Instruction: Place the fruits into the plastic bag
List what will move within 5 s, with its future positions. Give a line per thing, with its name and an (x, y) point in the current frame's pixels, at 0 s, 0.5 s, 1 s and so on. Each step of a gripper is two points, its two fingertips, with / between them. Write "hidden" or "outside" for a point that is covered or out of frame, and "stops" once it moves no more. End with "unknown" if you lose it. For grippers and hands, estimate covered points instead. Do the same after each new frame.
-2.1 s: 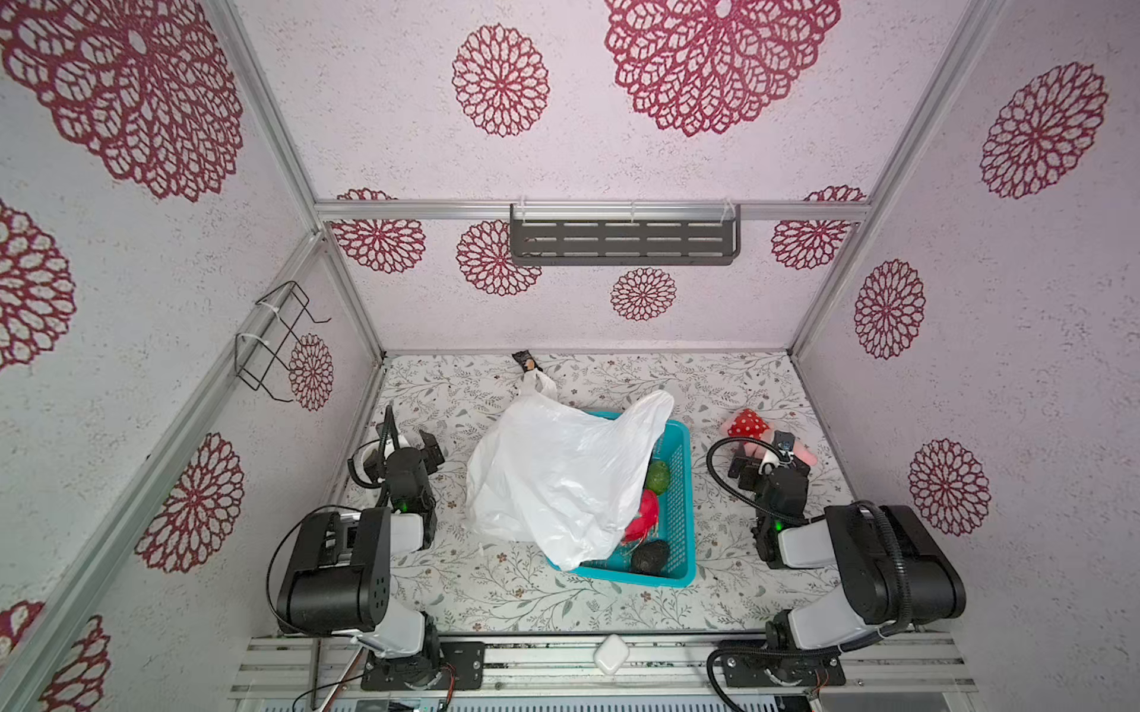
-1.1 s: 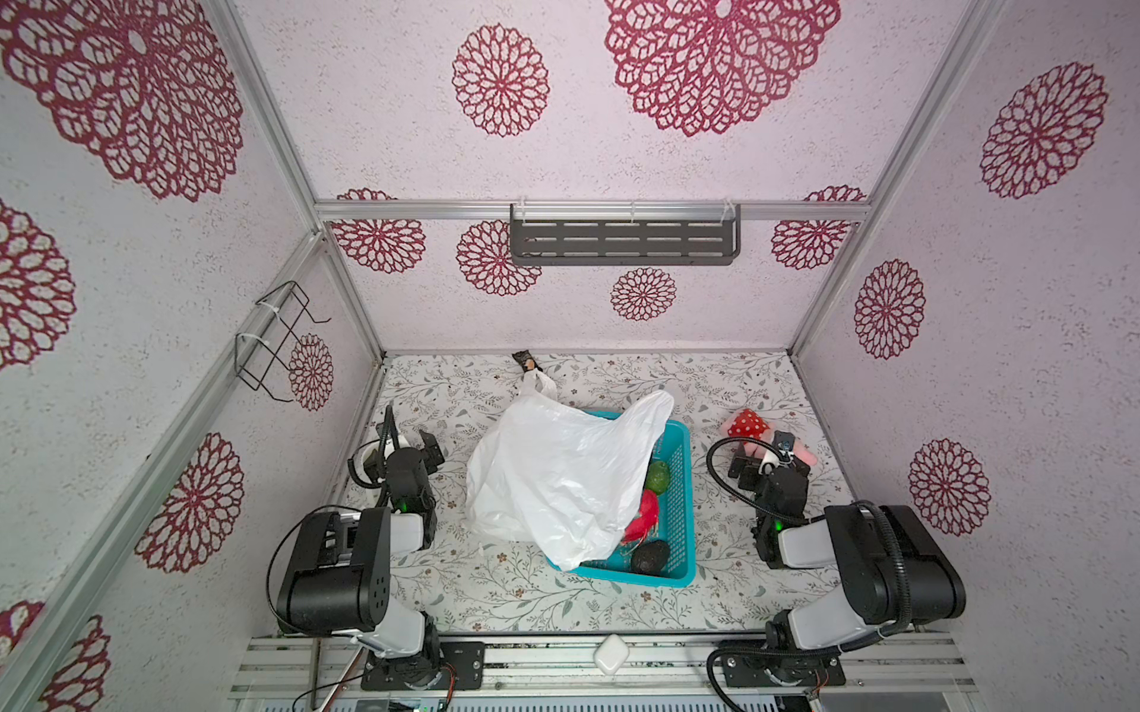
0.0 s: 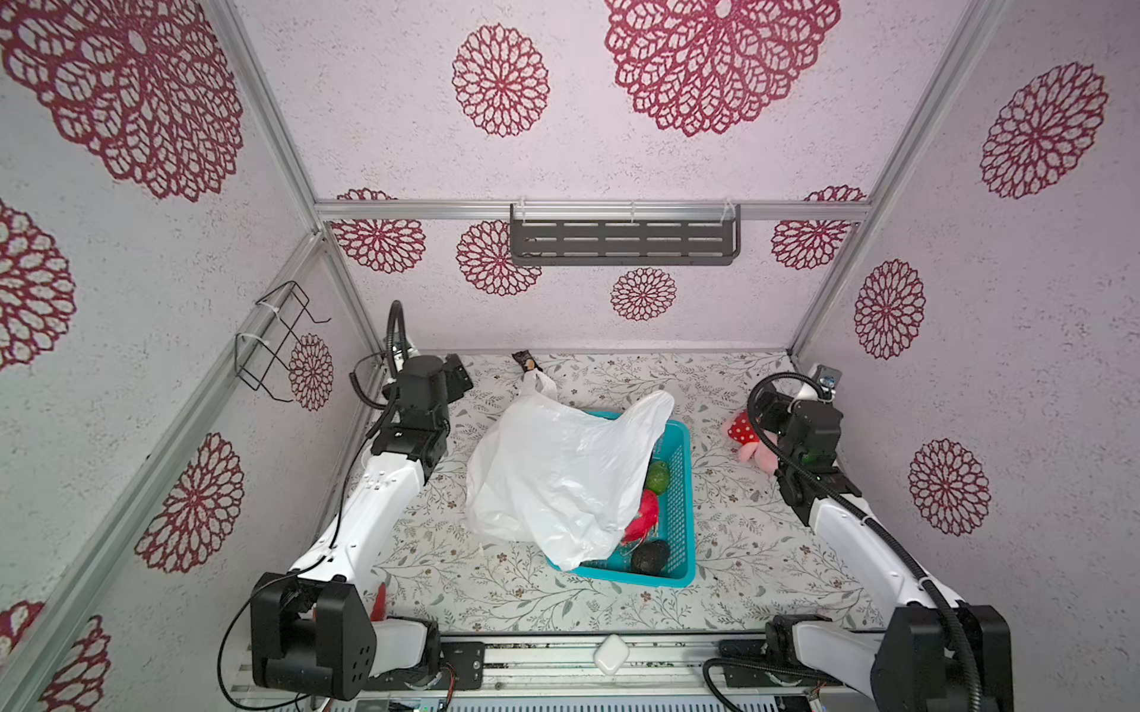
white plastic bag: (559, 473) (559, 473) (551, 485) (541, 500) (547, 502) (549, 500) (555, 493) (563, 484) (560, 497) stops
robot's left gripper: (407, 380)/(451, 359) (486, 419)/(526, 397) (484, 428)/(526, 407) (509, 429)/(553, 415) (536, 439)/(580, 433) (547, 432)/(585, 428) (563, 416)/(564, 416) (573, 384)/(574, 384) (582, 408)/(583, 409) stops
robot's right gripper: (765, 384)/(812, 400) (631, 360)/(666, 353) (601, 416)/(624, 405) (615, 437)/(617, 435) (617, 449)/(618, 449) (620, 443)/(620, 443) (623, 436)/(624, 436) (651, 401)/(652, 401) (642, 396)/(662, 392) (611, 413)/(627, 406) (589, 401)/(604, 399)

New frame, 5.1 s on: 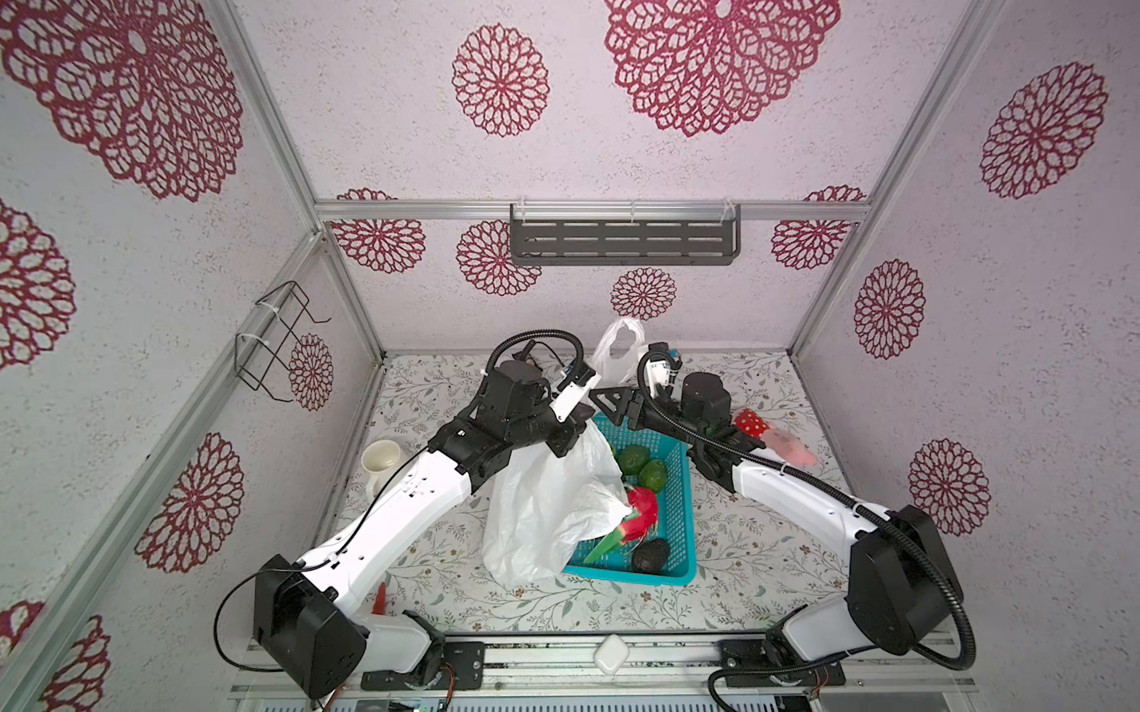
white plastic bag: (556, 491) (558, 490) (558, 490) (556, 490) (553, 490) (549, 485) (552, 474) (556, 466) (559, 461) (556, 450) (557, 445)
robot's left gripper: (593, 412)/(594, 413) (602, 420)/(603, 421) (600, 417)/(600, 418) (597, 420)/(598, 420) (597, 421)/(598, 422) (574, 393)/(611, 416) (553, 394)/(599, 401) (556, 429)/(599, 436) (552, 438)/(553, 438) (544, 415)/(545, 415) (528, 404)/(530, 404)
robot's right gripper: (591, 393)/(606, 393) (606, 378)/(614, 381) (606, 383)/(621, 389) (612, 383)/(628, 388) (606, 381)/(618, 386) (612, 385)/(613, 385) (622, 378)/(622, 378) (622, 378)/(623, 379) (624, 386)/(625, 387) (627, 400)/(649, 401) (649, 447)/(676, 441)

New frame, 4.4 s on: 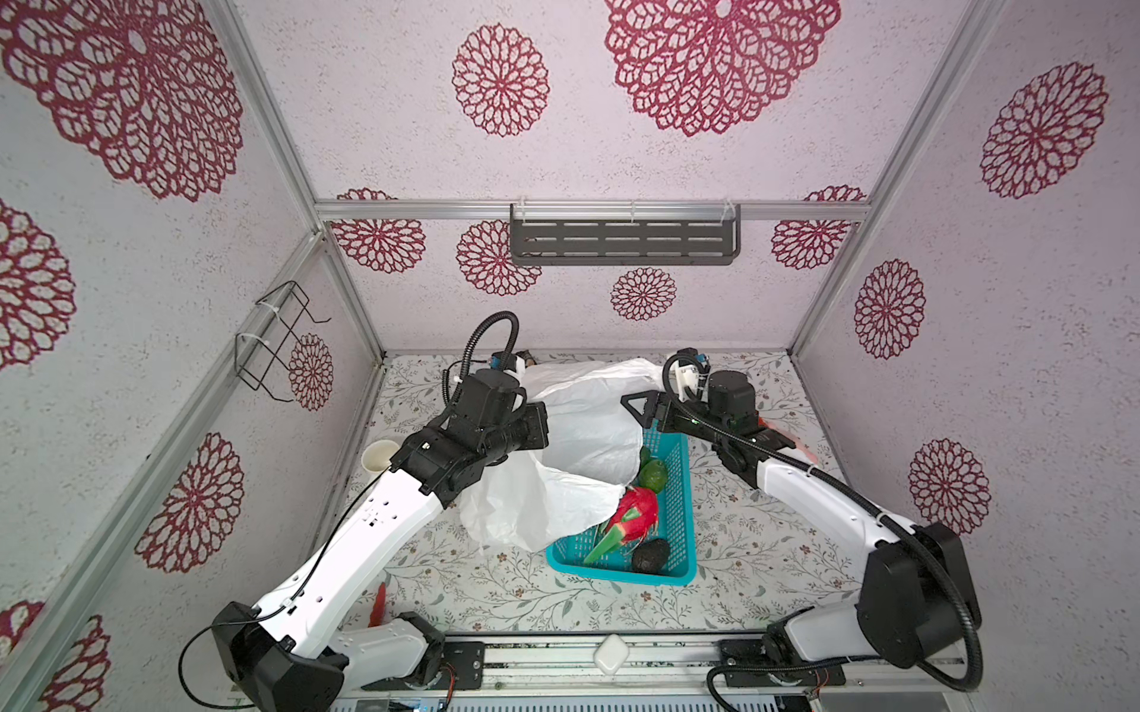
red dragon fruit: (629, 520) (629, 520) (629, 520) (629, 516) (636, 501) (636, 503) (636, 505) (638, 503) (643, 501) stops
beige pear: hidden hidden (586, 513) (586, 513) (586, 513) (586, 513) hidden hidden hidden (610, 454) (568, 428)
round green lime: (654, 475) hidden hidden hidden hidden hidden (655, 457) (659, 454) (664, 452) hidden hidden
robot's left gripper: (544, 415)/(545, 415) (529, 405)/(530, 405) (529, 405)/(530, 404) (527, 405)/(528, 405) (526, 406)/(527, 405) (522, 405)/(523, 405) (512, 409)/(513, 408) (510, 412)/(511, 411) (510, 410)/(511, 410) (512, 407)/(513, 407) (524, 407)/(525, 407)
robot's right gripper: (623, 399)/(644, 401) (653, 435)/(679, 429) (624, 518)/(660, 503) (619, 513)/(657, 495) (629, 492)/(671, 475) (597, 510)/(625, 488) (571, 520)/(598, 495) (575, 520)/(603, 493) (595, 517)/(614, 499) (605, 480)/(625, 461) (555, 438)/(574, 422)

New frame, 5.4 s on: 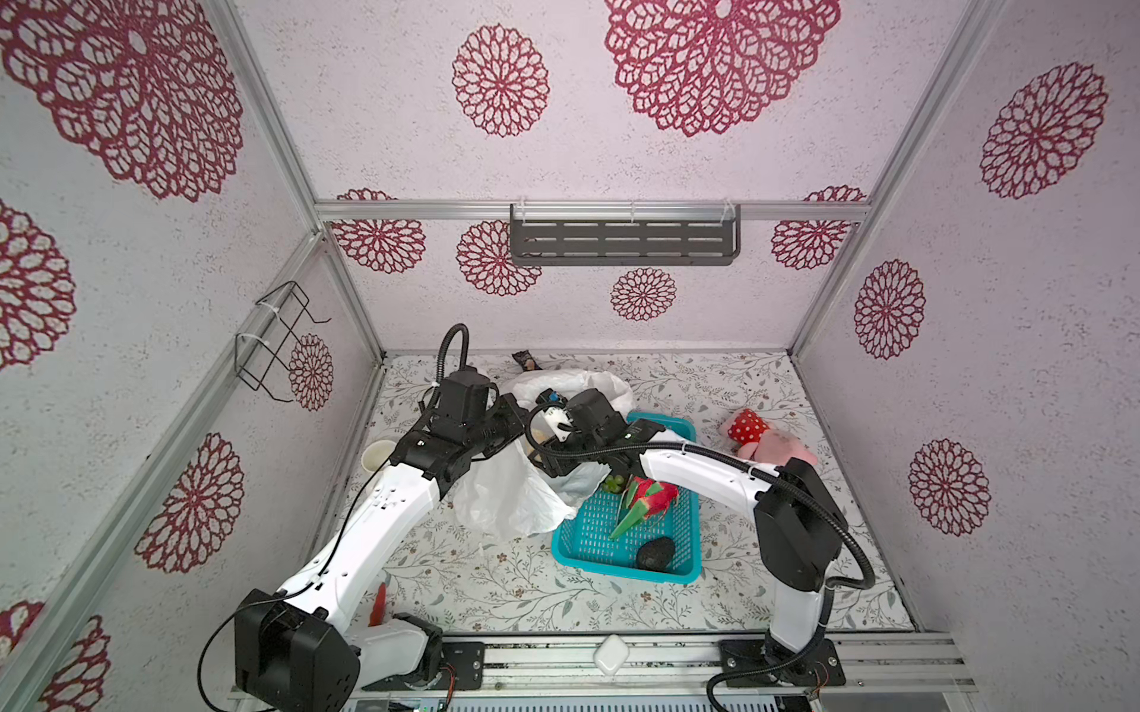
robot's right gripper: (531, 458)/(550, 444) (529, 465)/(557, 445) (571, 432)/(604, 406) (642, 427)/(681, 425) (624, 447)/(659, 446) (617, 453)/(651, 451) (615, 443)/(651, 444) (613, 461)/(646, 459) (609, 459)/(641, 453) (593, 475)/(623, 463) (592, 474)/(619, 458)

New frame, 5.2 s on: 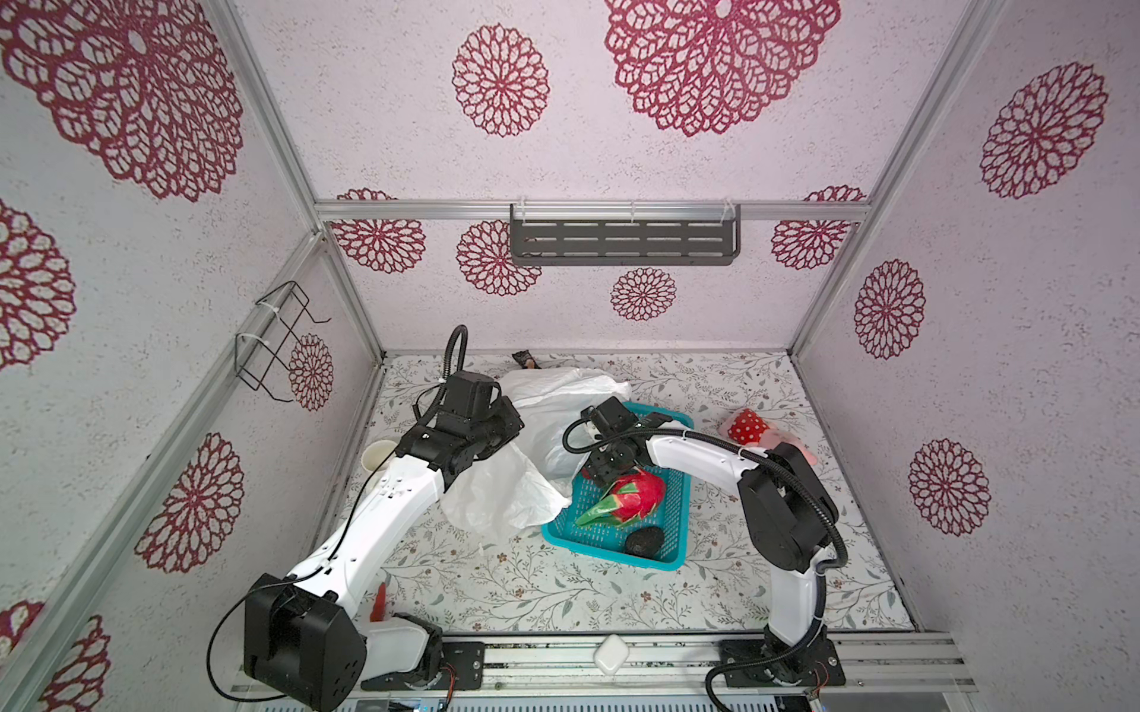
small red-yellow fruit: (590, 472) (590, 473) (590, 474) (593, 469) (583, 451) (550, 457) hidden hidden hidden hidden hidden
robot's right gripper: (592, 474)/(621, 457) (583, 472)/(610, 456) (577, 473)/(601, 459) (587, 467)/(604, 458) (582, 454)/(597, 443) (536, 457)/(549, 447) (540, 457)/(563, 441) (631, 409)/(663, 404) (626, 435)/(654, 439) (617, 434)/(642, 449) (621, 435)/(641, 459)

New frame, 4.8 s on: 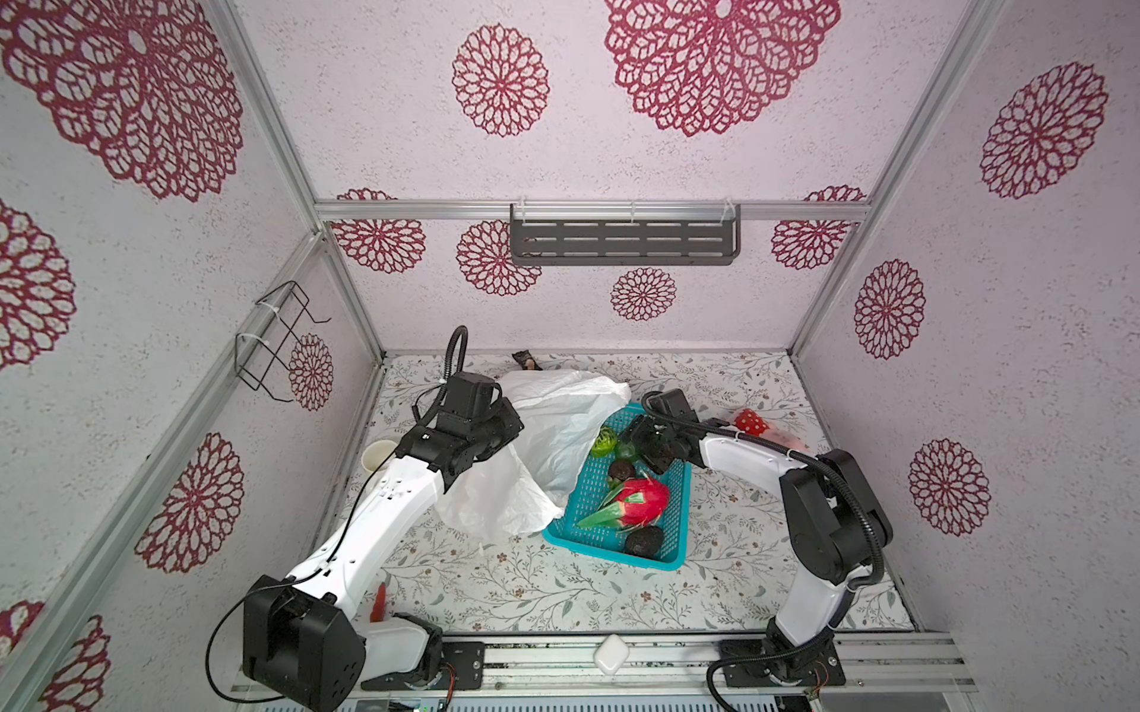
dark green avocado: (629, 447) (630, 442) (632, 440) (635, 422) (596, 430) (542, 446) (540, 465) hidden hidden hidden hidden
robot's right gripper: (621, 435)/(642, 457) (621, 436)/(641, 461) (623, 437)/(636, 453) (628, 417)/(644, 427) (599, 449)/(613, 449) (532, 461)/(547, 454) (539, 474)/(562, 462) (571, 436)/(594, 422) (666, 401)/(693, 412) (621, 450)/(647, 456) (617, 459)/(638, 459)

